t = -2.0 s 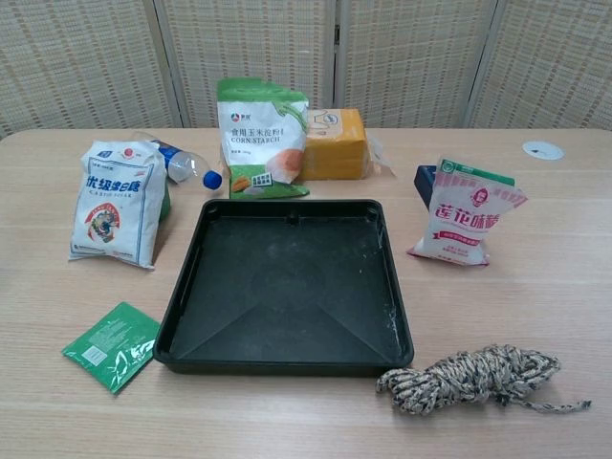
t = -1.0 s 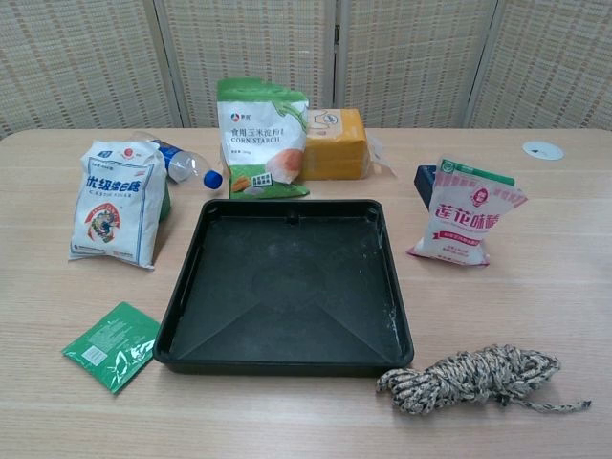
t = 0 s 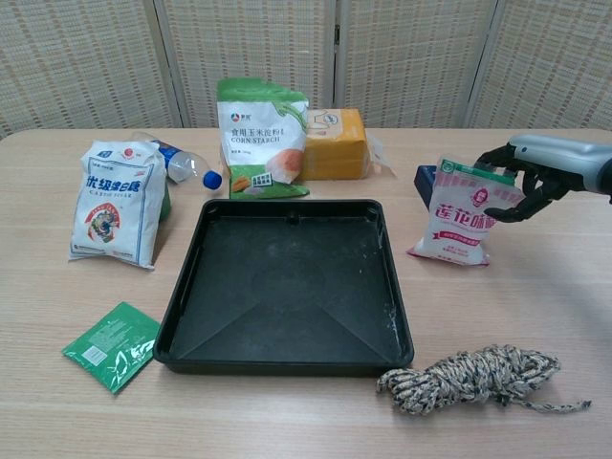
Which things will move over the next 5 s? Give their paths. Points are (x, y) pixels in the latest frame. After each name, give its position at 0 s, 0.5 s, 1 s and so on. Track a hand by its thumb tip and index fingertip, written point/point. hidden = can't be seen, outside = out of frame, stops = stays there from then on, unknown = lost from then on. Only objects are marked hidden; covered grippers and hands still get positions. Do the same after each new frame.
pink and white MSG bag: (463, 214) (447, 226) (419, 246) (411, 252) (414, 252) (414, 252) (414, 252) (415, 252) (412, 258) (427, 232) (424, 183)
right robot hand: (486, 211)/(476, 164) (463, 228)/(476, 179) (433, 241)/(417, 192) (446, 238)/(417, 176) (509, 205)/(474, 132) (504, 261)/(459, 172) (457, 291)/(420, 210) (425, 294)/(407, 218) (414, 291)/(403, 227) (423, 266)/(424, 203) (427, 215)/(413, 152)

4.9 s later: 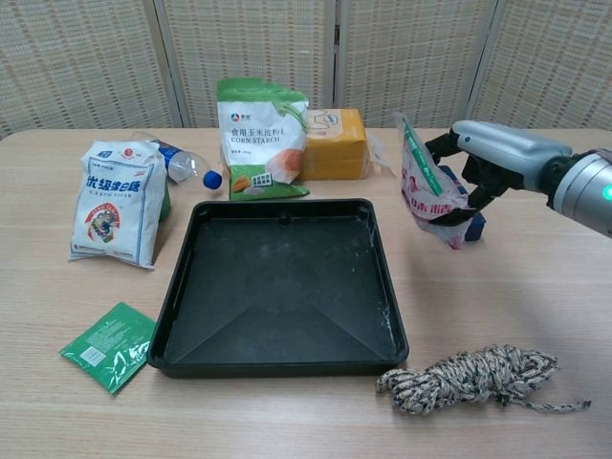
pink and white MSG bag: (432, 186) (389, 168) (361, 178) (353, 189) (352, 197) (352, 201) (351, 202) (350, 195) (357, 206) (363, 215) (359, 212)
right robot hand: (430, 221)/(421, 155) (416, 191)/(380, 142) (390, 189)/(354, 146) (382, 189)/(351, 161) (379, 193)/(349, 166) (376, 195)/(347, 170) (376, 194)/(347, 169) (384, 188)/(360, 155) (388, 208)/(376, 174) (397, 212)/(381, 179) (391, 212)/(382, 180)

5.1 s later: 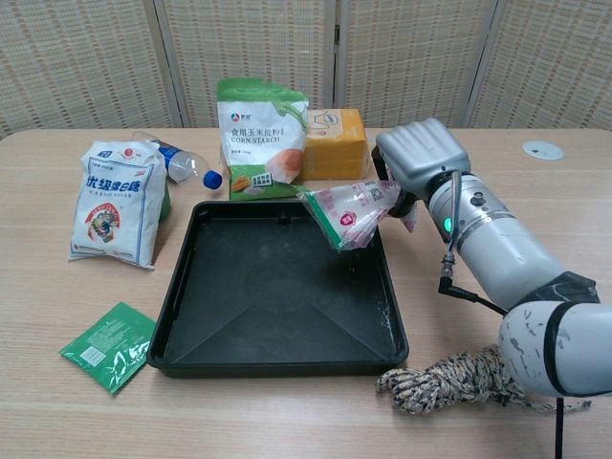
pink and white MSG bag: (358, 210) (347, 194) (351, 186) (349, 186) (358, 199) (361, 190) (403, 196) (421, 207) (407, 235) stops
right robot hand: (389, 212)/(382, 180) (380, 199)/(373, 164) (386, 184)/(372, 150) (382, 189)/(375, 156) (392, 196)/(376, 164) (381, 208)/(386, 176) (404, 224)/(419, 190) (418, 236)/(434, 204) (420, 255)/(417, 224) (428, 248)/(414, 216) (443, 247)/(427, 200)

